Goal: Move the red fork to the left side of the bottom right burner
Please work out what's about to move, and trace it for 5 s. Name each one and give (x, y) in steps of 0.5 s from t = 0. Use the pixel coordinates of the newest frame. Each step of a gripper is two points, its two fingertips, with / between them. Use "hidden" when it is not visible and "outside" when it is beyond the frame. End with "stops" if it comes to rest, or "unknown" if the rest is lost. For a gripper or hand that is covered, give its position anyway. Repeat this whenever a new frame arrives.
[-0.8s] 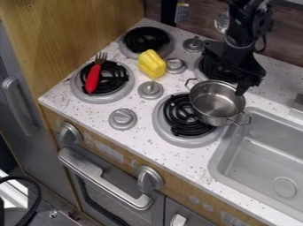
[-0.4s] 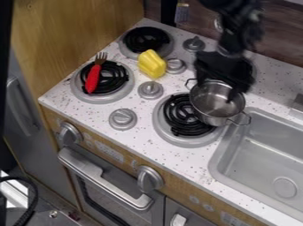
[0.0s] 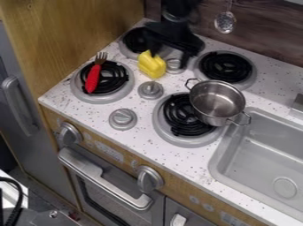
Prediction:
red-handled fork: (95, 74) (95, 74) (96, 74) (103, 73) (105, 73) (105, 72) (105, 72) (104, 71) (104, 72) (137, 68) (159, 80)
black robot gripper: (153, 57)/(182, 68) (97, 67)/(126, 75) (61, 78)/(89, 82) (69, 78)/(98, 80) (76, 64)/(107, 67) (87, 70)/(119, 73) (89, 80)/(120, 83) (91, 83)/(113, 85) (95, 84)/(107, 86) (125, 79)/(138, 82) (146, 91)/(158, 95)

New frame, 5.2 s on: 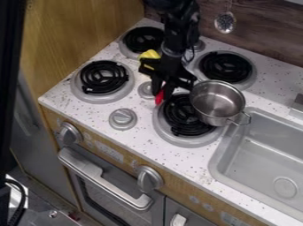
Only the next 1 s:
red-handled fork: (168, 85) (169, 92) (169, 93)
steel pot: (217, 102) (217, 102) (225, 102)
black robot gripper: (155, 95)/(166, 100) (152, 102)/(167, 107) (139, 97)/(169, 107)

